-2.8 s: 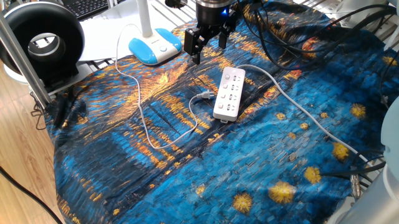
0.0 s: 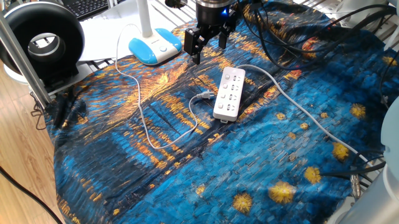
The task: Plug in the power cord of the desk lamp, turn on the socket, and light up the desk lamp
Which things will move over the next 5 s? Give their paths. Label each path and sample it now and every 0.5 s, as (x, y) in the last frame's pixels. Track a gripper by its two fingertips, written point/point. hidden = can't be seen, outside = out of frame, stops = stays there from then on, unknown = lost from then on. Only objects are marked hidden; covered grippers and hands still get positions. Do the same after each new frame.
gripper: (198, 63)/(221, 49) (198, 63)/(221, 49) (198, 63)/(221, 49) (215, 65)/(215, 65) (222, 71)/(222, 71) (220, 80)/(220, 80) (216, 82)/(216, 82) (211, 74)/(211, 74) (209, 70)/(210, 69) (206, 70)/(206, 70) (209, 79)/(209, 79)

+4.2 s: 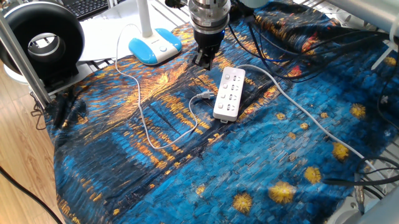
gripper: (209, 69)/(209, 69) (206, 71)/(207, 71) (209, 80)/(210, 80) (208, 79)/(208, 79) (200, 83)/(204, 75) (196, 86)/(199, 76) (190, 88)/(192, 79) (197, 94)/(198, 86) (202, 98)/(202, 88) stops

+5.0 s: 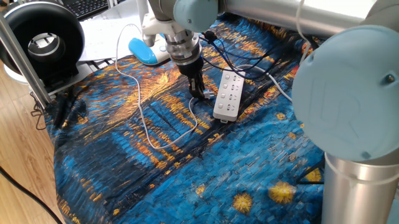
gripper: (203, 100)/(203, 90) (207, 95)/(206, 85) (216, 90)/(215, 79) (210, 90)/(208, 79) (206, 95)/(204, 85) (205, 98)/(203, 88) (205, 100)/(203, 91) (205, 102)/(204, 93) stops

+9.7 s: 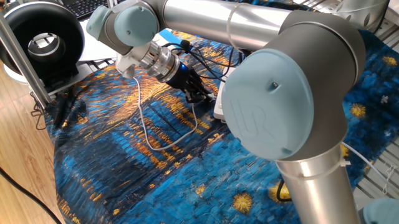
white lamp plug: (209, 96) (206, 97) (202, 95) (199, 87) (198, 79) (194, 76) (194, 70) (203, 60) (209, 59) stops
gripper: (212, 101)/(211, 95) (212, 97)/(212, 97) (201, 98)/(201, 98) (198, 86)/(198, 86) (197, 82)/(197, 82) (191, 80)/(192, 80) (191, 74)/(191, 73) (201, 63)/(201, 62) (207, 61)/(208, 61) (210, 60)/(211, 60) (210, 59)/(210, 58)

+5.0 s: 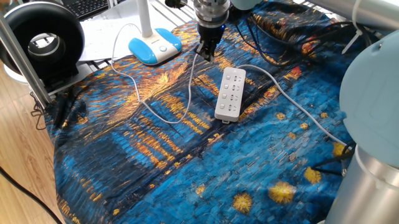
white lamp plug: (211, 57) (217, 61) (222, 65) (224, 68) (226, 72) (231, 71) (234, 71) (235, 71) (234, 71) (234, 69) (233, 67)
gripper: (210, 59)/(210, 58) (221, 65)/(221, 64) (222, 64)/(223, 64) (219, 70)/(220, 70) (223, 71)/(223, 71) (229, 70)/(230, 70) (231, 70)/(231, 70) (234, 70)/(234, 70) (233, 70)/(233, 70) (232, 68)/(232, 68) (231, 67)/(232, 67)

